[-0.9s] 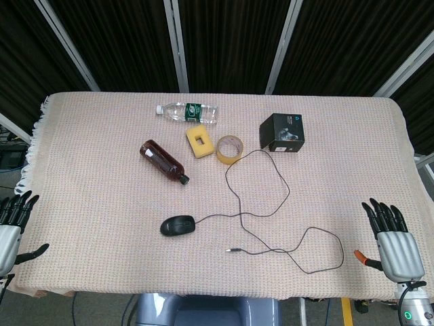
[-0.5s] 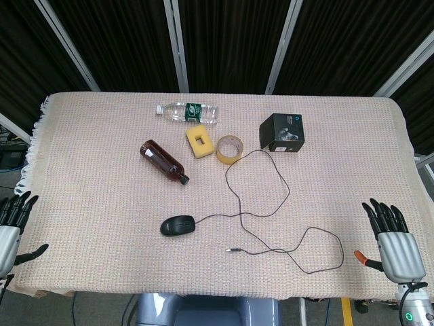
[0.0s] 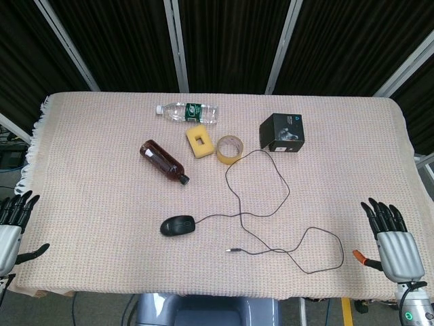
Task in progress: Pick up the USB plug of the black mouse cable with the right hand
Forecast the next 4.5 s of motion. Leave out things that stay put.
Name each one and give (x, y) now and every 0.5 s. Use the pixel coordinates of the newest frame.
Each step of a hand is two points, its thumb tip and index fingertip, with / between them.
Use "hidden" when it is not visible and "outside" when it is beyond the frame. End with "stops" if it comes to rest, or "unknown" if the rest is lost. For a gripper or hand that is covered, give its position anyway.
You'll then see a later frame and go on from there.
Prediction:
black mouse cable USB plug: (234, 250) (234, 250) (234, 250) (234, 250) (234, 250) (234, 250) (234, 250) (234, 250) (233, 246) (239, 218)
right robot hand: (354, 251)/(361, 202) (349, 247)/(357, 200) (306, 244)/(302, 217) (261, 251)/(253, 227) (240, 253)/(236, 236) (234, 255)/(232, 240) (232, 255)/(232, 245) (231, 253)/(232, 247) (231, 249)/(232, 244) (235, 220)/(237, 215)

